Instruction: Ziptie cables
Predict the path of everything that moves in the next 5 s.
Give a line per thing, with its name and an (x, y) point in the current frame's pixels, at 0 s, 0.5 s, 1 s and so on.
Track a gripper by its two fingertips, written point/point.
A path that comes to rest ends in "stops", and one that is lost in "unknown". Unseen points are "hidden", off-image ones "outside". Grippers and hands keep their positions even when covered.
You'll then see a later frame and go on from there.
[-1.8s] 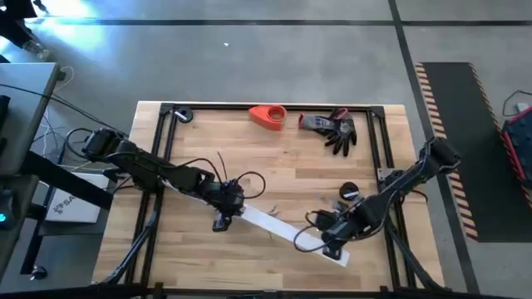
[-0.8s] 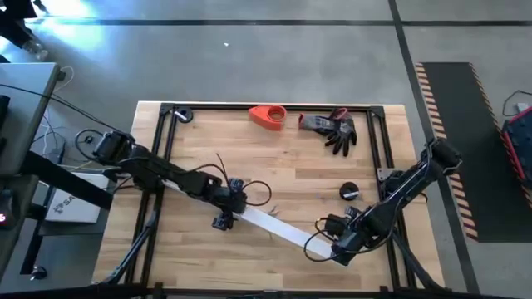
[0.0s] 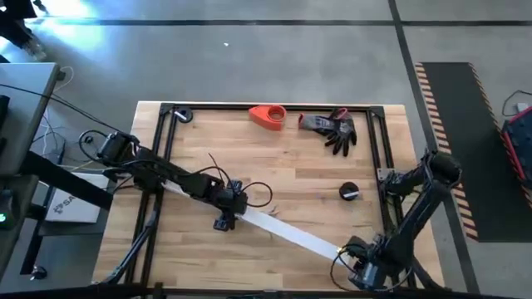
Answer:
white slotted cable duct: (254, 218) (255, 215) (255, 209) (255, 203) (255, 198) (255, 200) (255, 201) (254, 201) (253, 198) stops
thin zip tie: (271, 222) (276, 219) (276, 214) (277, 209) (277, 205) (278, 206) (278, 207) (278, 207) (278, 204) stops
left gripper: (234, 220)/(241, 206) (238, 219)/(243, 205) (238, 218)/(243, 198) (238, 217)/(243, 190) (238, 217)/(243, 185) (238, 218)/(243, 186) (238, 219)/(243, 188) (238, 219)/(243, 188) (238, 217)/(244, 185) (237, 216)/(243, 184) (234, 216)/(240, 184)
right gripper: (348, 266)/(355, 253) (343, 252)/(349, 238) (341, 243)/(347, 228) (339, 233)/(344, 218) (338, 225)/(343, 210) (341, 225)/(346, 211) (338, 226)/(342, 212) (333, 226)/(338, 212) (331, 225)/(336, 210) stops

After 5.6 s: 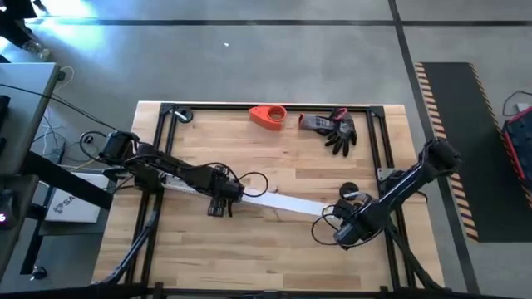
left gripper: (230, 217)/(236, 184) (232, 216)/(237, 183) (233, 215)/(237, 182) (231, 215)/(235, 182) (225, 216)/(229, 183) (230, 219)/(234, 186) (232, 222)/(236, 190) (234, 220)/(238, 190) (227, 218)/(230, 188) (212, 216)/(215, 188) (215, 215)/(218, 188)
right gripper: (332, 220)/(338, 205) (329, 219)/(334, 204) (325, 218)/(330, 203) (324, 217)/(328, 203) (327, 217)/(331, 203) (336, 219)/(340, 206) (334, 220)/(337, 206) (323, 218)/(326, 203) stops

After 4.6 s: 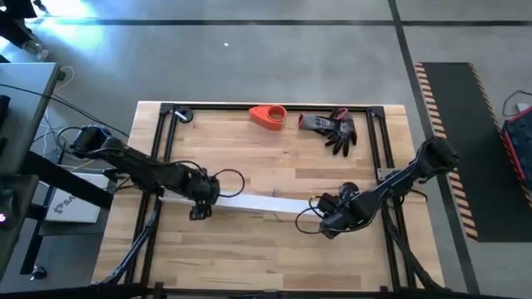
white slotted cable duct: (248, 202) (248, 203) (248, 202) (253, 200) (260, 200) stops
thin zip tie: (274, 205) (275, 205) (275, 204) (282, 202) (289, 202) stops
left gripper: (209, 216)/(212, 188) (216, 215)/(219, 189) (211, 215)/(214, 189) (215, 216)/(218, 188) (220, 216)/(223, 189) (222, 216)/(224, 189) (222, 210)/(222, 189) (216, 204)/(215, 191) stops
right gripper: (319, 217)/(322, 202) (319, 217)/(322, 202) (319, 216)/(322, 201) (331, 214)/(333, 199) (325, 211)/(327, 196) (322, 209)/(323, 194) (324, 210)/(326, 196) stops

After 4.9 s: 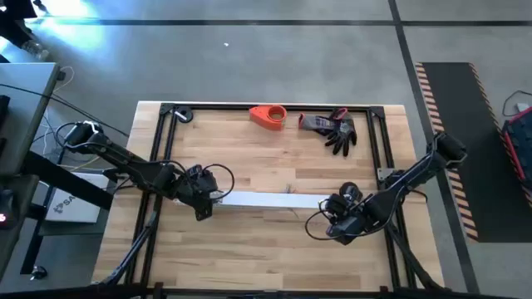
left gripper: (216, 206)/(214, 193) (218, 206)/(216, 193) (217, 207)/(217, 192) (217, 205)/(219, 189) (215, 203)/(217, 188) (218, 208)/(219, 192) (217, 208)/(219, 192) (217, 208)/(218, 191) (217, 209)/(218, 191) (219, 211)/(221, 193) (224, 212)/(225, 194)

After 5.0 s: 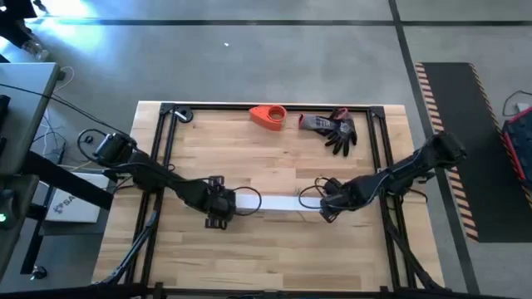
left gripper: (224, 212)/(225, 194) (223, 211)/(224, 194) (219, 212)/(221, 194) (220, 213)/(221, 196) (222, 213)/(223, 196) (224, 212)/(225, 195) (221, 211)/(222, 195) (213, 211)/(214, 192) (211, 211)/(212, 190) (212, 212)/(213, 193) (214, 217)/(214, 201)

